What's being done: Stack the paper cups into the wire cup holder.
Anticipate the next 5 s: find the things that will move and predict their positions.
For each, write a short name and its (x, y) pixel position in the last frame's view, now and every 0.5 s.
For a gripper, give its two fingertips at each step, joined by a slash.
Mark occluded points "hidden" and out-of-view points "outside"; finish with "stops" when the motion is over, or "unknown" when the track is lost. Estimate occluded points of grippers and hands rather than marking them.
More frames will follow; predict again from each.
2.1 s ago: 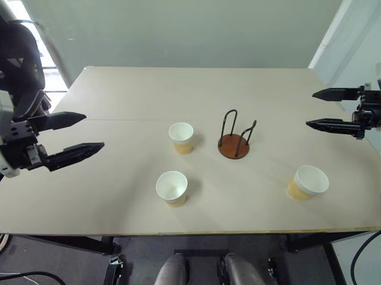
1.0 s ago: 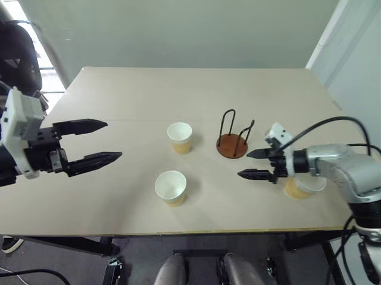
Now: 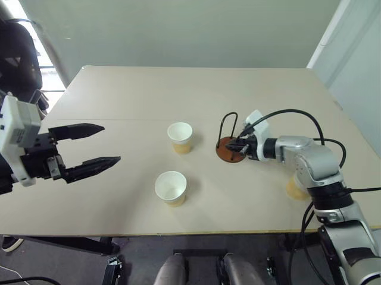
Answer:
wire cup holder with wooden base: (233, 140) (226, 169) (219, 196) (218, 194) (220, 196) (221, 196) (220, 196) stops
yellow paper cup: (305, 183) (305, 183) (304, 183) (304, 183) (306, 185) (307, 186) (306, 184) (302, 177) (295, 165) (272, 137) (235, 159)
left gripper: (105, 128)/(121, 158) (107, 126)/(123, 156) (110, 125)/(125, 154) (110, 124)/(125, 154) (114, 121)/(127, 153) (131, 126)/(138, 163) (145, 138)/(147, 177) (147, 141)/(149, 180) (144, 143)/(148, 181) (141, 146)/(146, 184) (139, 153)/(143, 191)
right gripper: (226, 144)/(225, 147) (225, 173)/(225, 176) (223, 204)/(224, 208) (223, 199)/(229, 209) (239, 181)/(256, 213) (290, 147)/(296, 183) (302, 174)/(305, 207) (303, 174)/(303, 199) (304, 166)/(298, 180) (286, 139)/(272, 154) (248, 160)/(240, 176)

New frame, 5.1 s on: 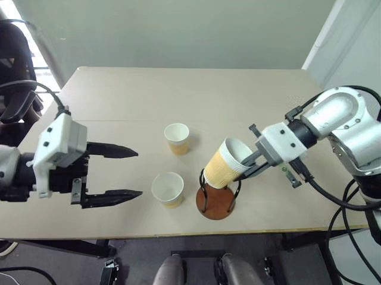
wire cup holder with wooden base: (217, 195) (217, 195) (218, 195) (218, 195) (218, 195) (220, 195) (221, 194) (223, 195) (225, 196) stops
yellow paper cup: (227, 163) (228, 168) (223, 177) (218, 187) (218, 187) (220, 186) (221, 185) (224, 186) (227, 188) stops
yellow paper cup: (168, 190) (168, 190) (168, 190) (168, 190) (167, 190) (167, 192) (176, 171) (203, 142) (227, 159) (228, 170) (229, 177)
yellow paper cup: (177, 139) (177, 139) (178, 139) (178, 138) (177, 138) (179, 138) (179, 138) hidden (186, 139) (189, 139) (189, 139)
left gripper: (139, 154)/(143, 192) (138, 155)/(143, 193) (141, 160)/(143, 198) (149, 177)/(139, 213) (158, 195)/(140, 224) (163, 200)/(153, 215) (168, 177)/(168, 182) (193, 147)/(193, 152) (217, 162)/(215, 167) (212, 161)/(209, 169) (198, 138)/(194, 155)
right gripper: (240, 164)/(233, 180) (237, 169)/(233, 184) (233, 161)/(240, 184) (248, 138)/(262, 174) (275, 125)/(282, 166) (284, 128)/(291, 174) (294, 113)/(300, 167) (310, 96)/(310, 153) (321, 97)/(315, 153) (323, 100)/(315, 155) (322, 101)/(314, 155)

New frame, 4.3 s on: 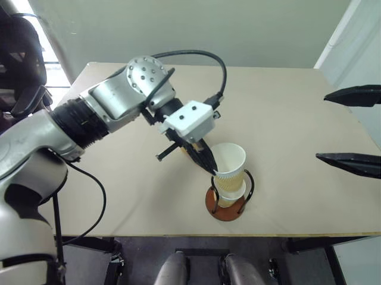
yellow paper cup: (228, 167) (228, 174) (229, 181) (234, 185) (234, 185) (234, 185) (234, 185) (234, 187) (234, 186) stops
yellow paper cup: (189, 140) (189, 139) (189, 139) (193, 139) (193, 139) (193, 132) (197, 113) (216, 117) (231, 157) (234, 171) (232, 180)
left gripper: (217, 170)/(215, 175) (204, 147)/(200, 161) (190, 124)/(185, 146) (188, 122)/(185, 143) (193, 136)/(191, 147) (195, 136)/(194, 140) (197, 115)/(198, 120) (210, 116)/(211, 123) (225, 158)/(223, 164) (230, 167)/(224, 175) (233, 167)/(219, 180)
right gripper: (324, 99)/(316, 155) (322, 100)/(314, 155) (321, 101)/(313, 155) (320, 104)/(312, 155) (324, 109)/(312, 155) (326, 112)/(314, 156) (326, 112)/(317, 158) (341, 111)/(335, 167) (344, 118)/(336, 176) (343, 121)/(334, 177) (342, 120)/(332, 175)

